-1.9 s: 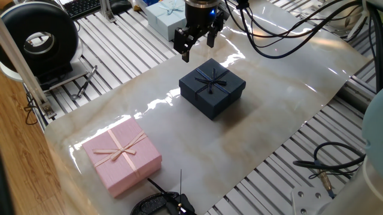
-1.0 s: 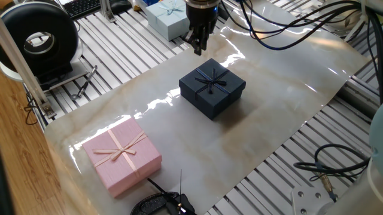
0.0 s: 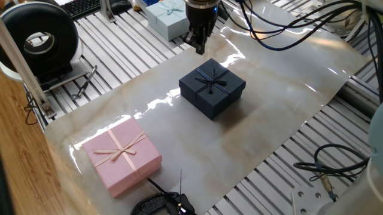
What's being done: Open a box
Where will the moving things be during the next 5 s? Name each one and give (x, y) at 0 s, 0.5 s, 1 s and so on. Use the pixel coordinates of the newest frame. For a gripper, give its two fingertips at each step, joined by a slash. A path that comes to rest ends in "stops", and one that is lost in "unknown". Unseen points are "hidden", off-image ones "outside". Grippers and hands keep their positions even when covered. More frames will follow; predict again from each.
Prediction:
gripper: (199, 52)/(200, 52) (202, 55)/(202, 55) (203, 61)/(207, 57) (201, 65)/(211, 58) (202, 67)/(212, 59) (207, 65)/(213, 58) (215, 65)/(219, 56) (221, 66)/(222, 54) (220, 68)/(218, 56) (215, 72)/(212, 61) (209, 76)/(206, 66)

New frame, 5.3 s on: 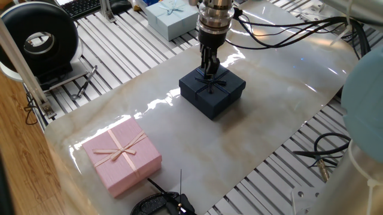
gripper: (206, 78)/(203, 67) (205, 81)/(201, 71) (207, 84)/(202, 73) (210, 84)/(206, 73) (214, 83)/(210, 74) (214, 84)/(210, 75) (211, 83)/(209, 77) (208, 81)/(207, 81) (208, 80)/(208, 80) (211, 76)/(211, 75) (210, 72)/(210, 71)

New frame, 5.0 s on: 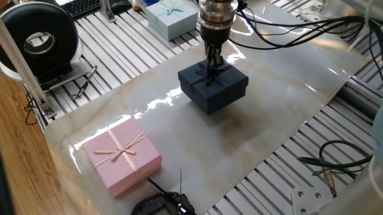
gripper: (210, 72)/(210, 71) (210, 71)/(210, 71) (212, 71)/(212, 71) (209, 76)/(209, 76) (208, 80)/(208, 80) (207, 68)/(207, 67) (207, 68)/(207, 68) (208, 69)/(208, 69) (208, 67)/(208, 67) (206, 68)/(206, 68) (202, 70)/(202, 70)

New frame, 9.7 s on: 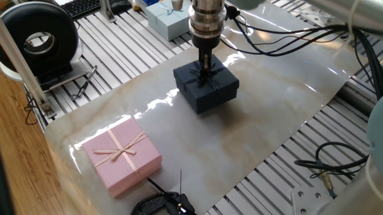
gripper: (203, 72)/(203, 72) (204, 69)/(204, 68) (204, 71)/(204, 71) (205, 67)/(205, 67) (205, 68)/(205, 68) (205, 69)/(205, 69) (207, 75)/(207, 63) (204, 74)/(203, 61) (196, 73)/(196, 64) (191, 80)/(193, 71) (183, 82)/(186, 73)

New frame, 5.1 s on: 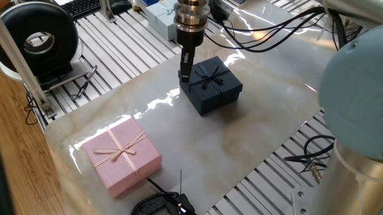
gripper: (184, 81)/(186, 72) (181, 78)/(184, 69) (182, 74)/(185, 65) (178, 74)/(184, 66) (171, 78)/(180, 70) (171, 80)/(180, 71) (174, 81)/(183, 73) (179, 83)/(188, 74) (183, 81)/(192, 71) (178, 85)/(189, 74) (179, 85)/(190, 73)

